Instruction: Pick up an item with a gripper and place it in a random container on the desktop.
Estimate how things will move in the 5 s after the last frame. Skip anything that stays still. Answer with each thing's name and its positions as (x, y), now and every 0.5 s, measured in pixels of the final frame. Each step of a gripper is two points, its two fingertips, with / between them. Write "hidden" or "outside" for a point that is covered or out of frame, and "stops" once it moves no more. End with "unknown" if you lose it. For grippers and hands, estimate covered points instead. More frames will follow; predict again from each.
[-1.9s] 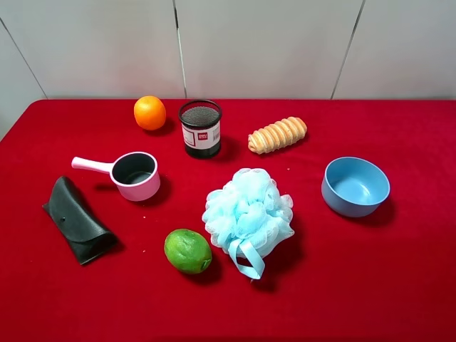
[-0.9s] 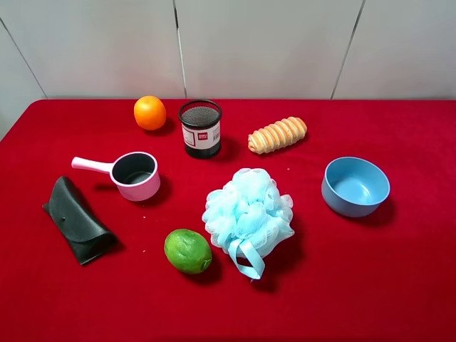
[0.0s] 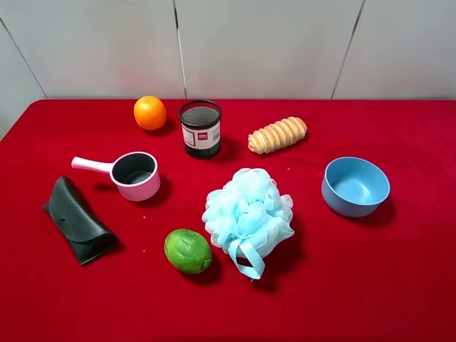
black robot gripper: outside outside outside outside outside (390, 139)/(432, 168) (317, 145)/(366, 176) (271, 157)/(315, 186) (234, 170)/(272, 197) (231, 183)/(264, 208) (230, 202)/(259, 224)

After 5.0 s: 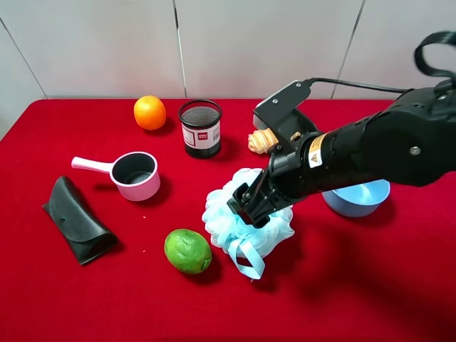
light blue bath pouf: (248, 219) (247, 220) (246, 221) (245, 222) (243, 222) (242, 220) (241, 217) (239, 210) (238, 187) (236, 164) (262, 151)
black robot gripper: (230, 204)/(259, 225) (232, 218)/(258, 238) (231, 226)/(255, 246) (230, 233)/(253, 252) (230, 233)/(248, 253) (235, 227)/(238, 249) (238, 228)/(236, 248) (236, 222)/(234, 242) (238, 205)/(237, 224) (239, 187)/(239, 206) (265, 178)/(266, 196)

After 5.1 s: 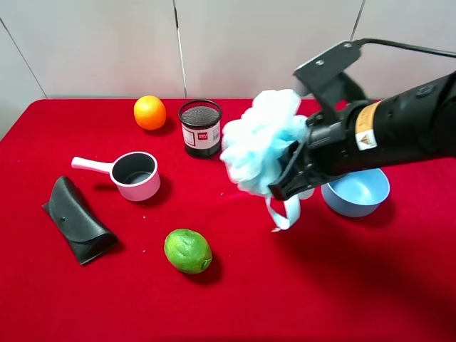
light blue bath pouf: (269, 149) (317, 140) (362, 145) (375, 145) (376, 152) (371, 161) (360, 169) (357, 171) (354, 172) stops
black robot gripper: (273, 177)/(274, 194) (311, 161)/(311, 175) (348, 157)/(347, 167) (360, 154)/(358, 163) (360, 158)/(358, 167) (355, 166)/(352, 173) (344, 175)/(340, 180) (338, 181)/(334, 184) (333, 183)/(329, 187) (333, 184)/(328, 187) (342, 188)/(328, 187)

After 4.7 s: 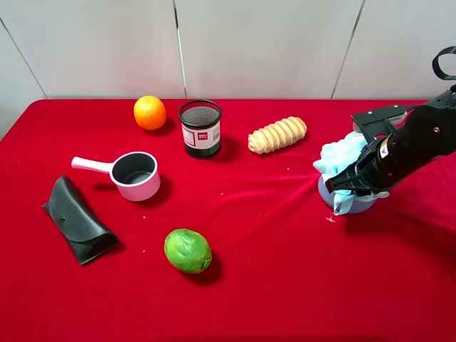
light blue bath pouf: (353, 172) (353, 172) (357, 169) (361, 168) stops
black robot gripper: (333, 185)/(328, 187) (349, 192)/(328, 187) (360, 186)/(335, 179) (367, 182)/(345, 171) (365, 188)/(350, 174) (385, 180)/(370, 164) (423, 178)/(399, 168) (442, 204)/(419, 191) (455, 232)/(435, 214) outside outside

